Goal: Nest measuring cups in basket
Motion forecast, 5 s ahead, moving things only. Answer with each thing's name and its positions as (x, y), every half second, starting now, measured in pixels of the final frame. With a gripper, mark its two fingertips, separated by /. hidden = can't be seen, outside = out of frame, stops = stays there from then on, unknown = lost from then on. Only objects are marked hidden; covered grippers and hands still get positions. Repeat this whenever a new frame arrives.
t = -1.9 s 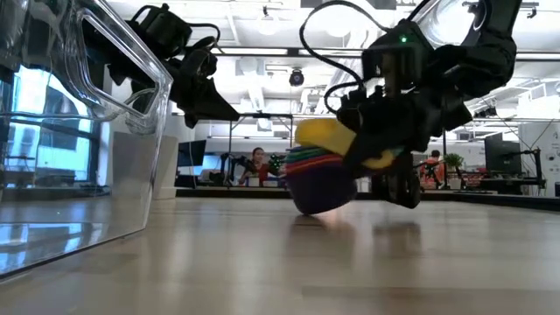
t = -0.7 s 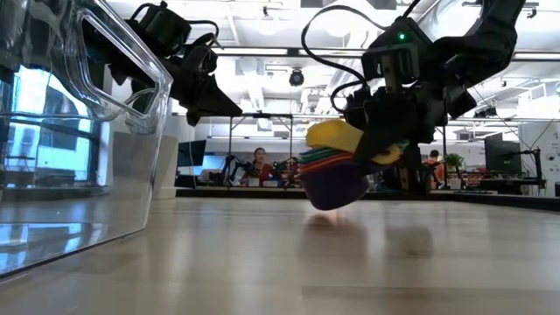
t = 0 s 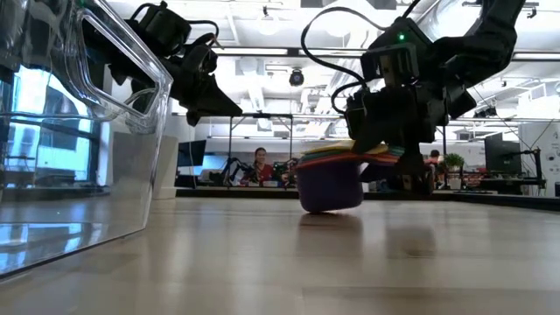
stack of nested colorful measuring cups: (342, 173) (343, 171) (350, 180) (350, 179) (348, 179) (345, 181) (351, 180) (347, 180) stops
robot's left gripper: (242, 114)/(242, 114) (242, 113)/(242, 113) (242, 113)/(242, 113) (242, 113)/(242, 113) (242, 113)/(242, 113) (242, 114)/(242, 114) (242, 114)/(242, 114) (242, 114)/(242, 114) (242, 114)/(242, 114) (242, 114)/(242, 114) (263, 74)/(263, 74)
robot's right gripper: (354, 155)/(360, 179) (367, 130)/(374, 170) (373, 156)/(382, 191) (383, 166)/(391, 199) (381, 160)/(389, 189) (384, 154)/(391, 185) (394, 147)/(400, 178) (391, 162)/(398, 188) (385, 154)/(393, 182) (376, 151)/(385, 181) (361, 129)/(380, 163)

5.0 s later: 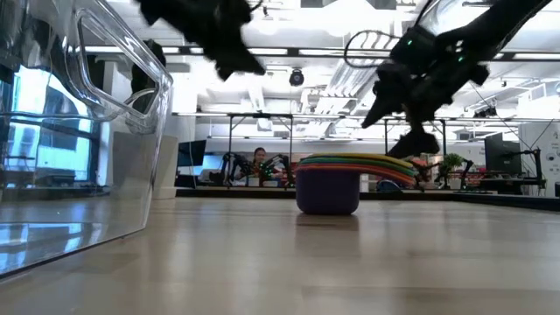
robot's left gripper: (263, 74)/(263, 74) (348, 86)/(348, 86) (361, 151)/(361, 151) (377, 169)/(377, 169) (396, 187)/(396, 187) (396, 182)/(396, 182) (392, 182)/(392, 182) (392, 180)/(392, 180) (398, 175)/(398, 175) (394, 177)/(394, 177) (357, 149)/(357, 149)
robot's right gripper: (361, 129)/(380, 163) (402, 149)/(429, 166) (411, 161)/(434, 175) (461, 198)/(462, 199) (415, 176)/(415, 176) (402, 182)/(402, 182) (382, 192)/(382, 192) (385, 192)/(385, 192) (392, 199)/(392, 199) (394, 199)/(394, 199) (406, 205)/(406, 205)

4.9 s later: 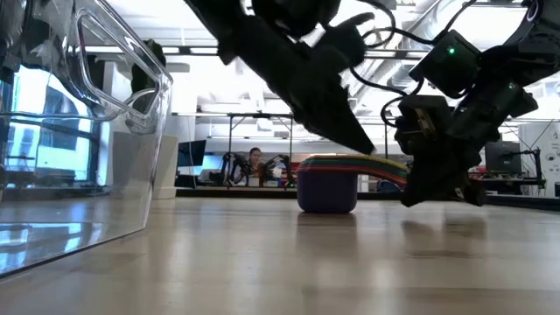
robot's left gripper: (374, 154)/(374, 154) (312, 96)/(312, 96) (294, 76)/(294, 76) (260, 32)/(260, 32) (238, 35)/(238, 35) (237, 37)/(237, 37) (237, 43)/(237, 43) stops
robot's right gripper: (402, 205)/(402, 205) (417, 199)/(417, 199) (410, 192)/(410, 192) (397, 157)/(400, 162) (360, 70)/(369, 118) (373, 101)/(383, 142) (367, 112)/(382, 148) (382, 137)/(391, 181) (383, 143)/(388, 189) (383, 149)/(386, 203) (379, 136)/(382, 187)

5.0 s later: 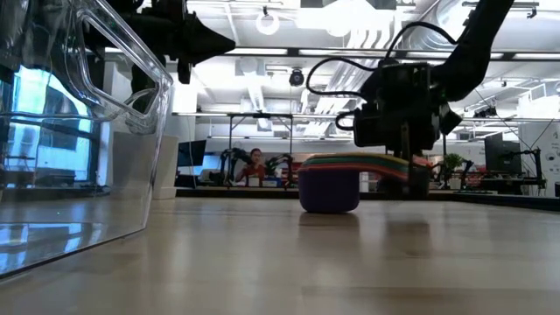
stack of nested colorful measuring cups: (344, 179) (346, 180) (348, 181) (350, 178) (341, 159) (294, 68) (172, 5) (60, 26) (58, 72) (154, 106) (217, 82)
clear plastic basket with handles: (74, 136) (74, 136) (74, 136) (74, 136) (74, 136) (74, 136) (74, 136) (79, 136) (98, 139) (144, 146) (183, 149)
robot's left gripper: (236, 46)/(236, 46) (236, 46)/(236, 46) (236, 46)/(236, 46) (236, 46)/(236, 46) (236, 46)/(236, 46) outside outside outside outside outside outside
robot's right gripper: (379, 136)/(382, 187) (381, 136)/(384, 188) (378, 151)/(382, 200) (374, 159)/(378, 194) (371, 162)/(372, 171) (317, 45)/(314, 57) outside outside outside (251, 72)/(249, 94) (353, 34)/(346, 59)

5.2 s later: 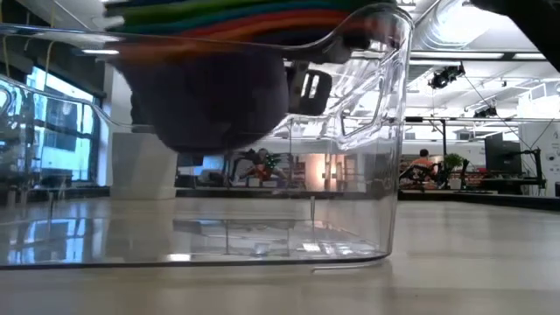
stack of nested colorful measuring cups: (229, 61) (250, 28) (238, 58) (219, 102) (200, 147) (201, 158) (203, 167) stops
clear plastic basket with handles: (194, 149) (226, 152) (230, 153) (227, 153) (225, 153) (224, 153) (223, 153) (219, 155) stops
robot's right gripper: (374, 2)/(365, 30) outside/(347, 3) outside (277, 87)/(276, 116) (273, 115)/(273, 148) (264, 89)/(270, 144) (258, 78)/(277, 165) (295, 92)/(314, 171) (324, 46)/(326, 118) outside/(320, 34) outside/(370, 23)

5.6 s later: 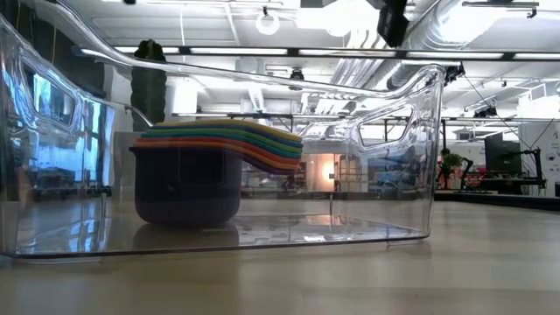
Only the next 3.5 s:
robot's left gripper: outside outside outside (137, 31)/(137, 31) (138, 34)/(138, 34) stops
robot's right gripper: outside (331, 0)/(331, 0) outside outside outside (408, 51)/(408, 51) (444, 71)/(444, 72) (444, 68)/(444, 68)

